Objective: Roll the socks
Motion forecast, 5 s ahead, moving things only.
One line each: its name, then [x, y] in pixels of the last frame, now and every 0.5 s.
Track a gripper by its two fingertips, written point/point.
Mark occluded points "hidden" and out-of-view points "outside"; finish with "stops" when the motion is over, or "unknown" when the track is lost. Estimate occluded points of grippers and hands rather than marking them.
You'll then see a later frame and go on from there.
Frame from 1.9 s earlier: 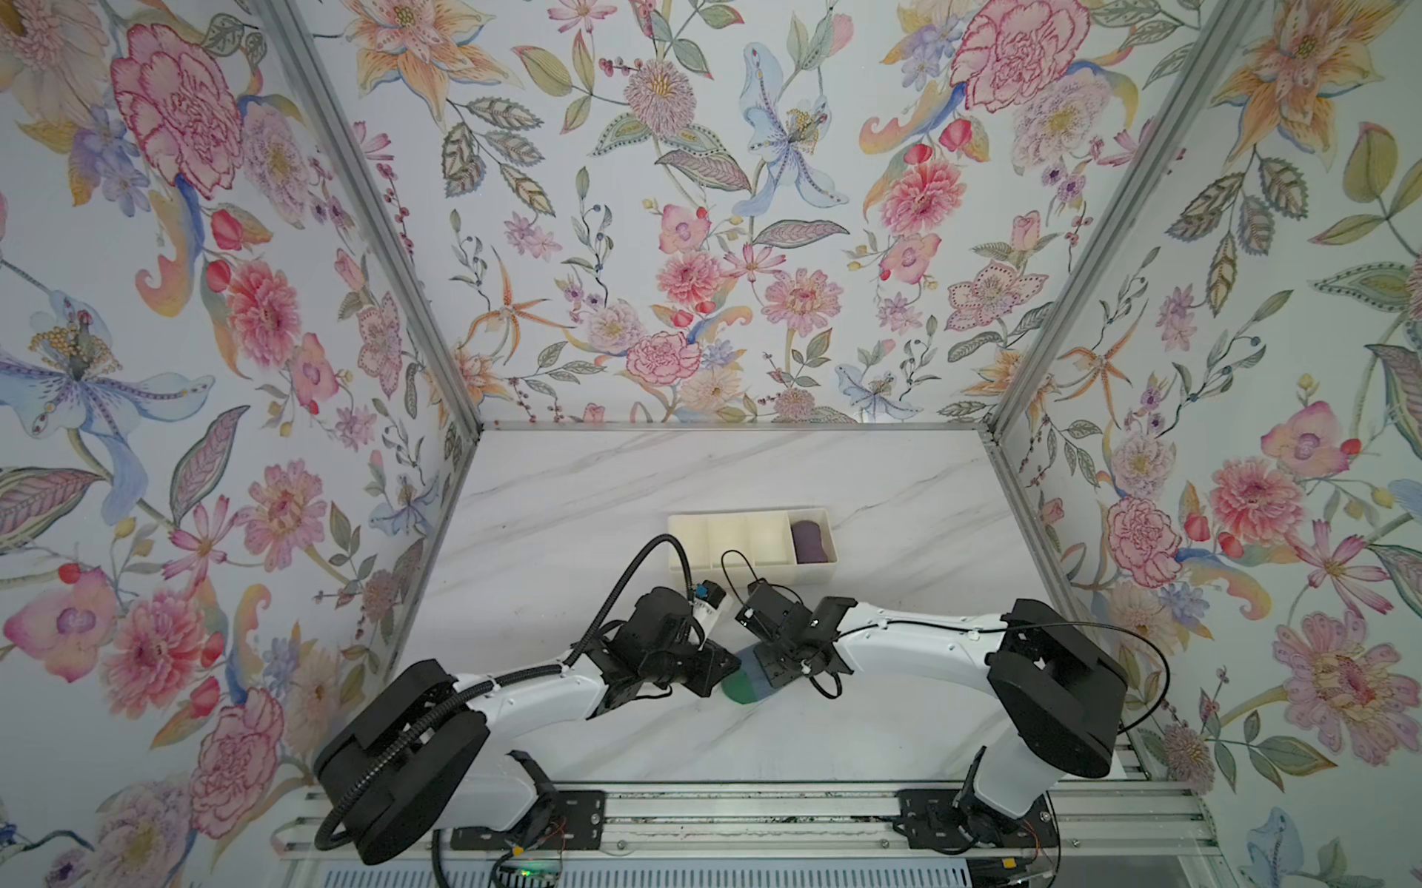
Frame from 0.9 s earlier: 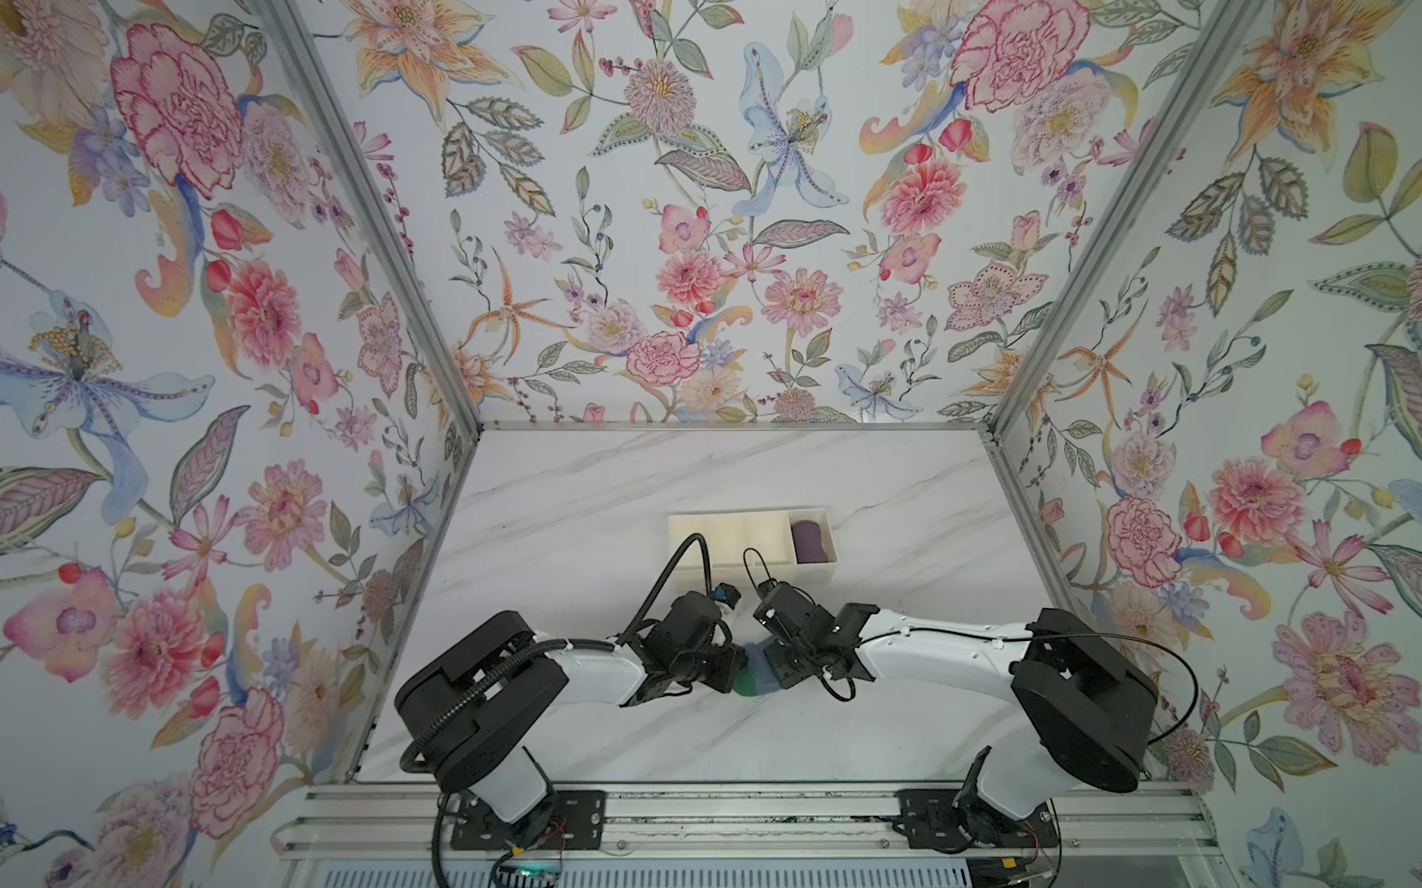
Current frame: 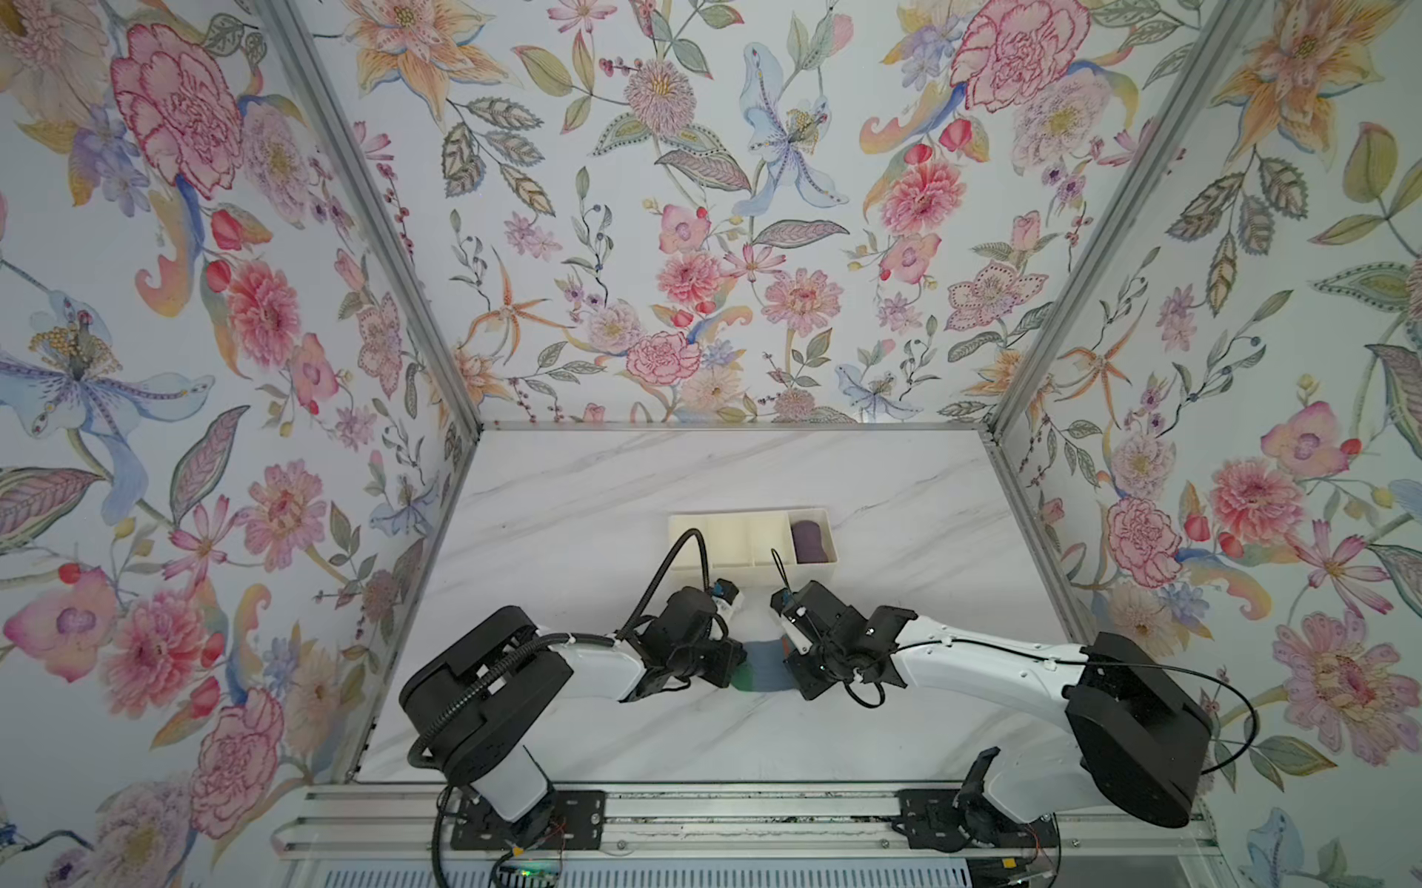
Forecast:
robot's left gripper: [742, 656]/[743, 656] [742, 656]/[742, 657] [741, 659]/[741, 659] [740, 659]/[741, 659] [741, 657]/[742, 657] [732, 655]/[733, 655] [746, 628]/[746, 628] [789, 623]/[790, 623] [796, 626]/[796, 626] stops
robot's right gripper: [793, 672]/[799, 668] [791, 662]/[798, 659] [796, 646]/[804, 643] [798, 638]/[807, 636] [778, 641]/[794, 638] [773, 647]/[796, 643] [803, 627]/[816, 627] [804, 630]/[811, 630] stops

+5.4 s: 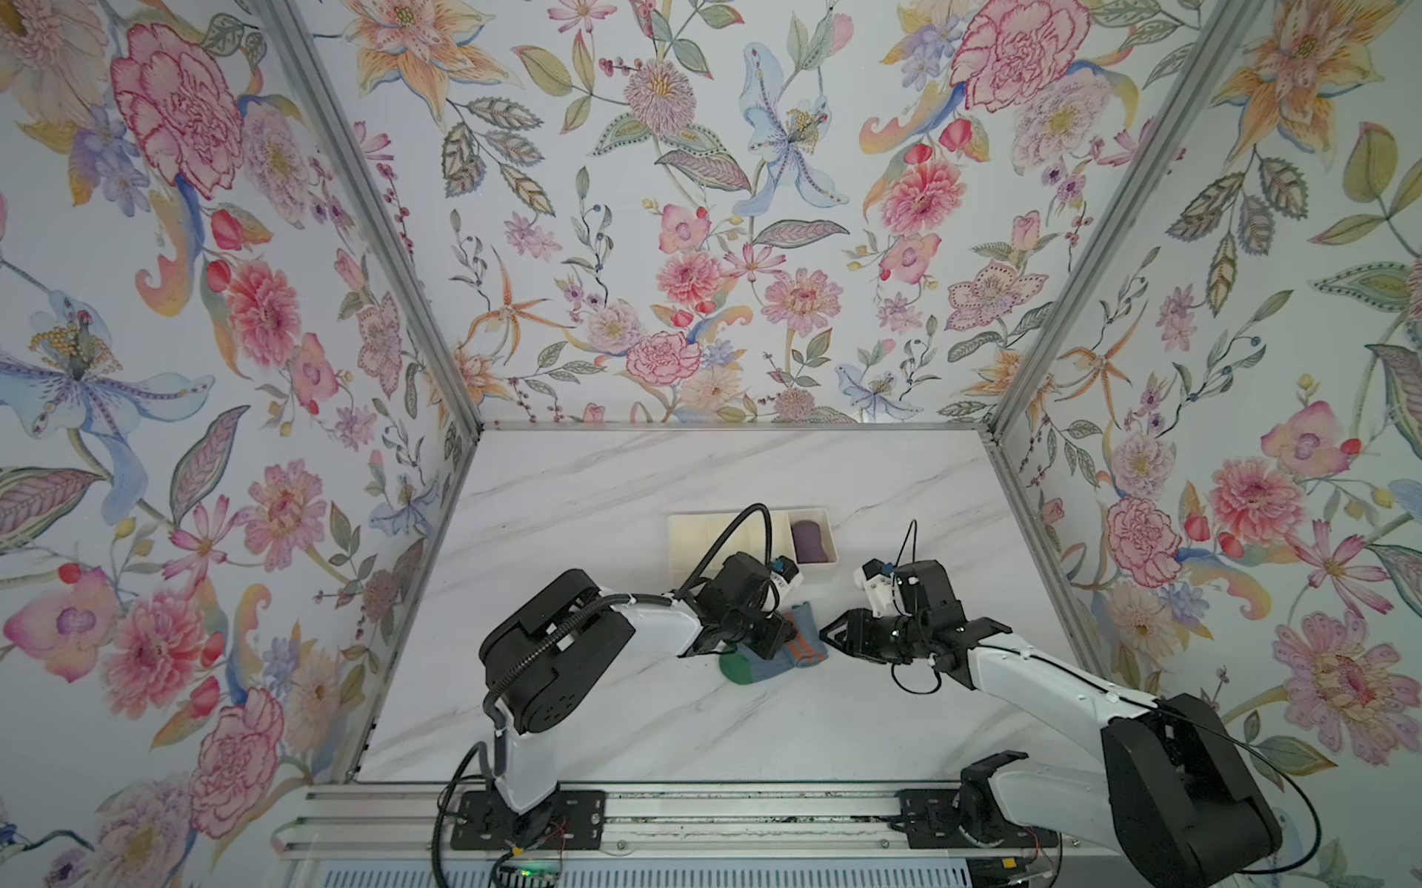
robot's left gripper: [794, 635]/[794, 635] [794, 637]/[795, 637] [793, 637]/[794, 637] [793, 637]/[794, 638] [793, 638]/[793, 638] [787, 639]/[788, 639] [758, 641]/[758, 641] [754, 648]/[754, 648] [756, 651]/[757, 651] stops
robot's right gripper: [820, 635]/[834, 639] [818, 653]/[830, 659] [812, 646]/[824, 653] [806, 642]/[817, 649] [804, 645]/[810, 649] [800, 646]/[805, 647] [802, 645]/[807, 646] [808, 639]/[813, 640] [820, 636]/[826, 636] stops

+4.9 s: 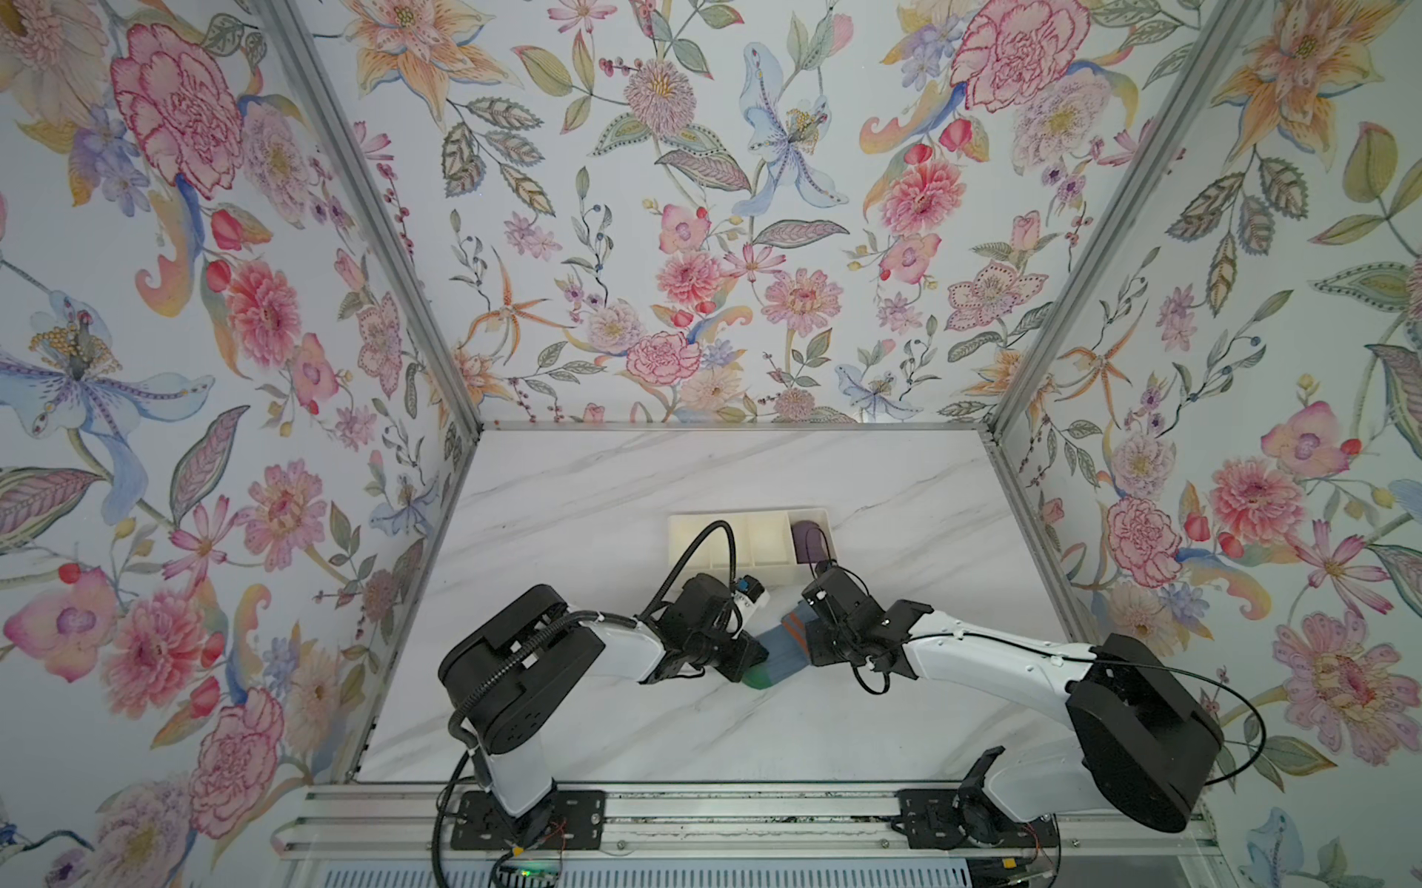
blue and green socks: [782, 646] [784, 650] [773, 650] [763, 651] [758, 653] [753, 650] [749, 650] [739, 652] [730, 655] stops
robot's left gripper: [765, 655]/[765, 656] [758, 655]/[758, 656] [753, 649]/[753, 649] [756, 644]/[757, 644] [761, 645]/[762, 645] [761, 646]/[762, 646] [761, 646]/[762, 646] [748, 648]/[748, 648] [724, 643]/[724, 643] [710, 622]/[710, 622] [710, 634]/[710, 635]
robot's right gripper: [820, 636]/[826, 635] [815, 636]/[822, 633] [806, 638]/[813, 635] [792, 644]/[799, 639] [788, 646]/[795, 641] [775, 655]/[789, 643] [763, 662]/[778, 648] [754, 666]/[764, 656] [741, 666]/[750, 657] stops

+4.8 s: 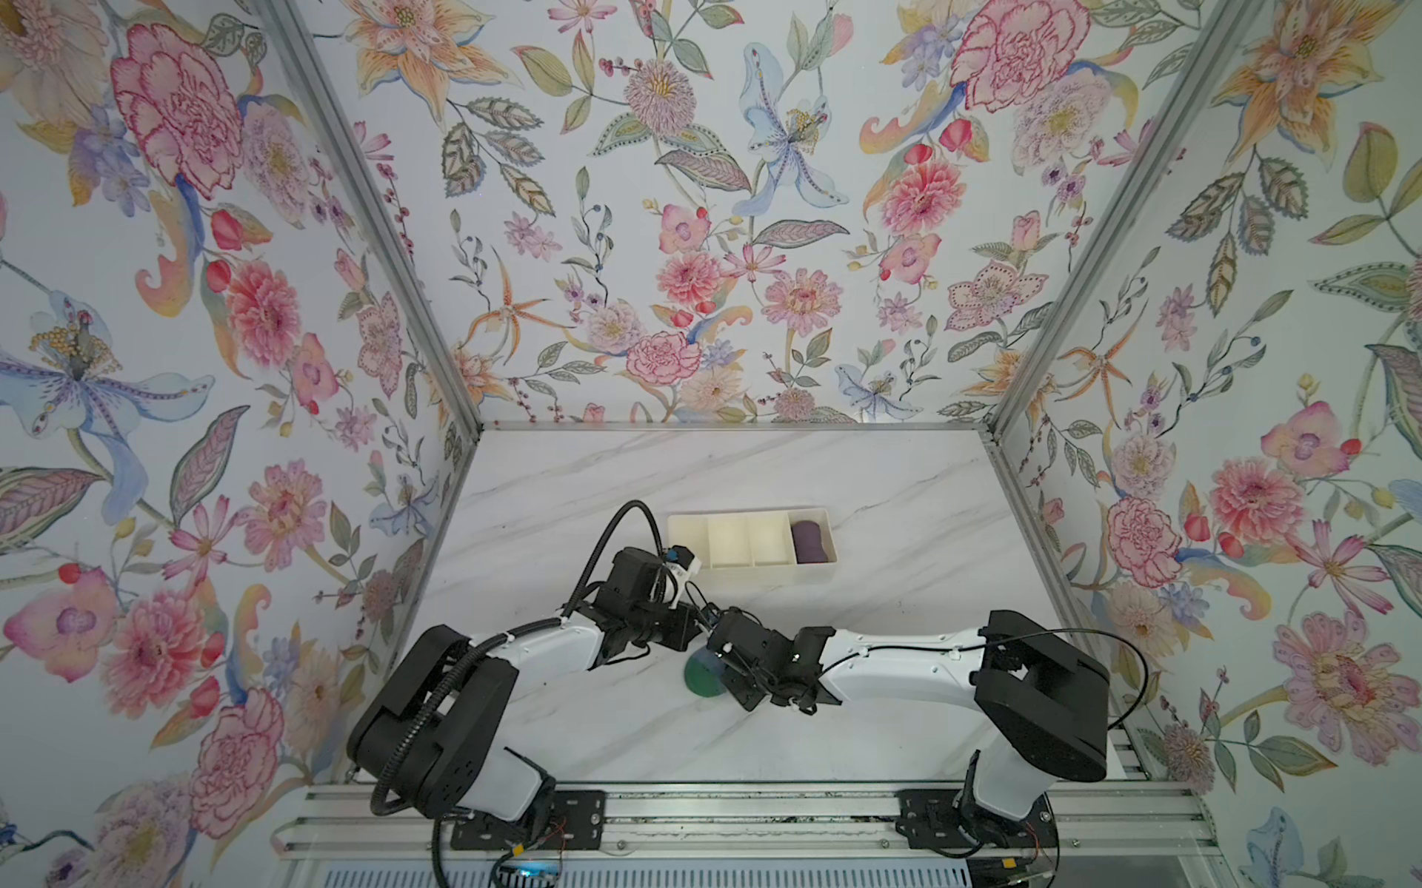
robot's left gripper: [708, 625]/[708, 625] [719, 634]/[719, 634] [730, 644]/[730, 644] [734, 650]/[734, 650] stops
robot's right gripper: [732, 671]/[741, 661] [729, 669]/[740, 659] [730, 667]/[741, 658] [728, 668]/[744, 655] [735, 670]/[754, 654] [745, 652]/[756, 645] [742, 664]/[749, 659] [743, 668]/[746, 666] [742, 667]/[747, 665] [763, 646]/[779, 645] [763, 647]/[777, 649]

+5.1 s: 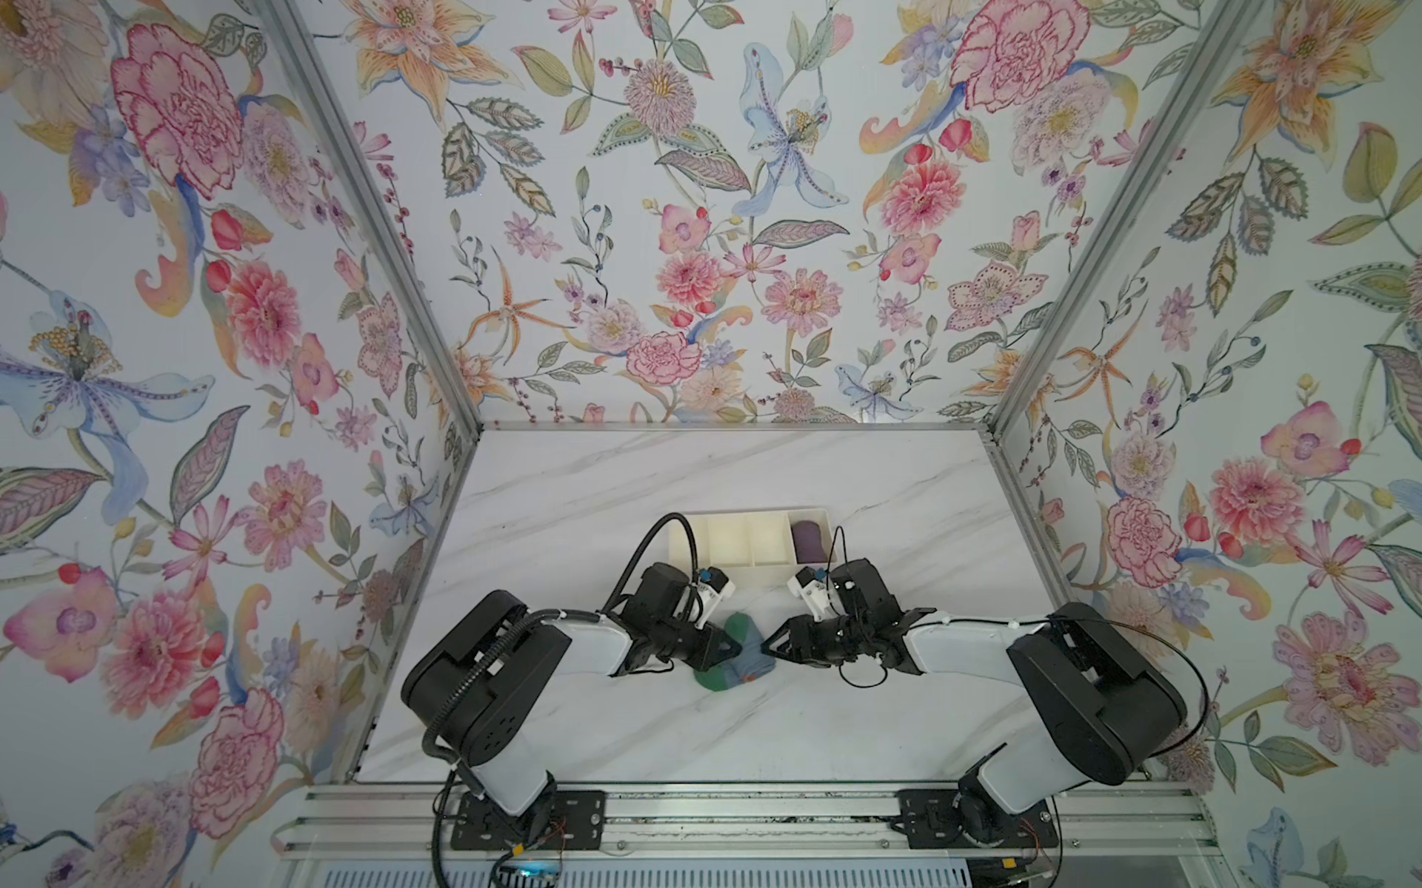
robot's left gripper: [739, 652]/[739, 652] [739, 652]/[740, 652] [739, 651]/[740, 652] [739, 652]/[740, 652] [736, 652]/[736, 653] [725, 654]/[725, 654] [713, 623]/[713, 624] stops

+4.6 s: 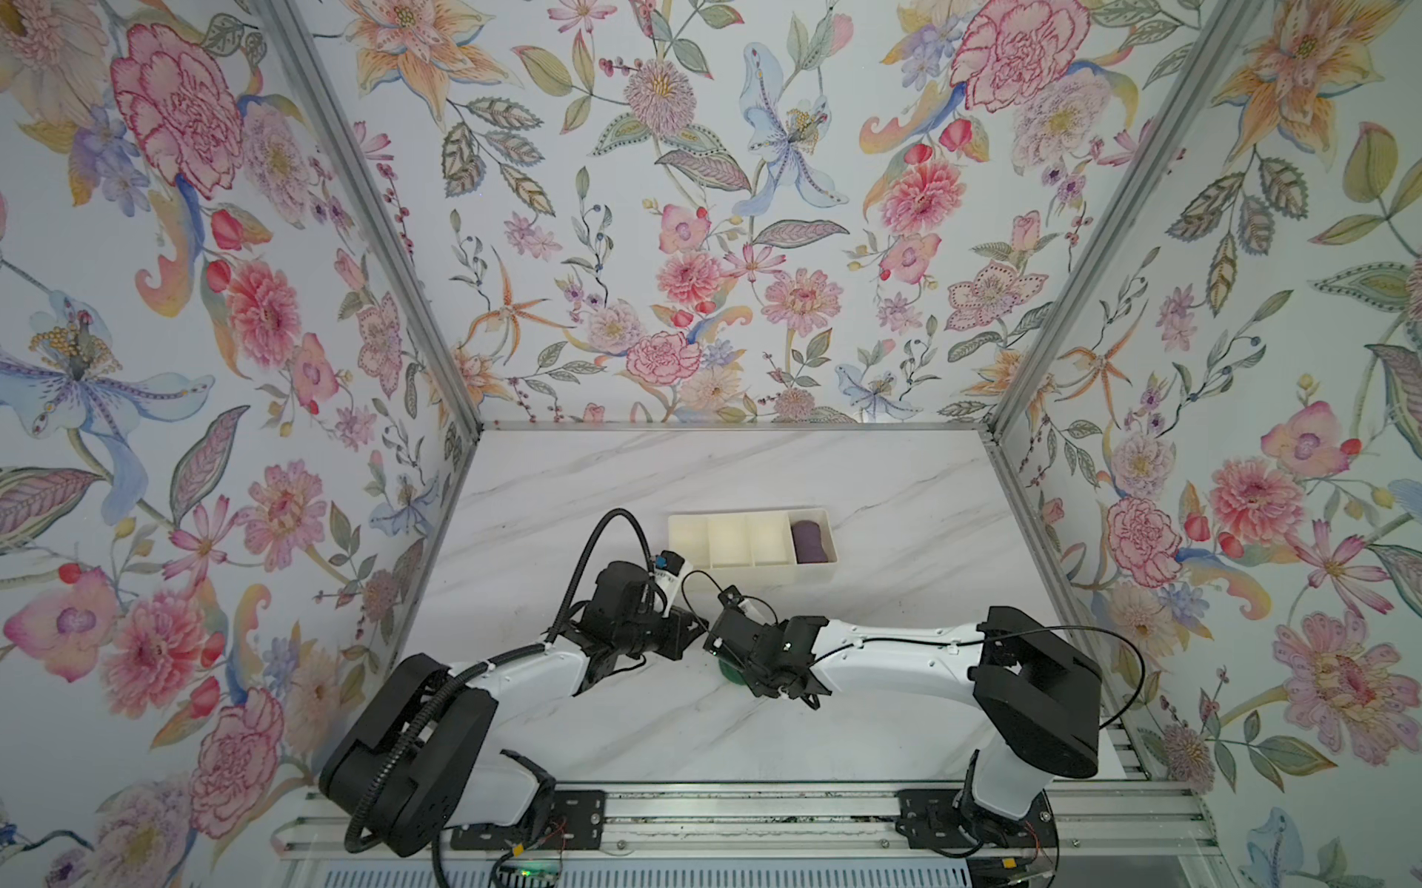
blue and green socks: [742, 650] [737, 652] hidden hidden hidden hidden [724, 659] [721, 659] [717, 665] stops
robot's left gripper: [706, 625]/[706, 625] [709, 624]/[709, 624] [711, 628]/[711, 629] [723, 660]/[724, 660] [725, 658]/[725, 658] [721, 662]/[722, 662] [709, 679]/[709, 679] [705, 667]/[705, 667] [707, 668]/[707, 668] [705, 667]/[706, 667] [694, 666]/[694, 666]
robot's right gripper: [757, 653]/[772, 642] [753, 656]/[770, 643] [751, 659]/[768, 645] [749, 658]/[764, 646] [746, 661]/[760, 648] [741, 660]/[749, 652] [753, 651]/[760, 645] [745, 668]/[756, 655] [736, 680]/[748, 666] [721, 701]/[732, 684] [720, 701]/[733, 685]

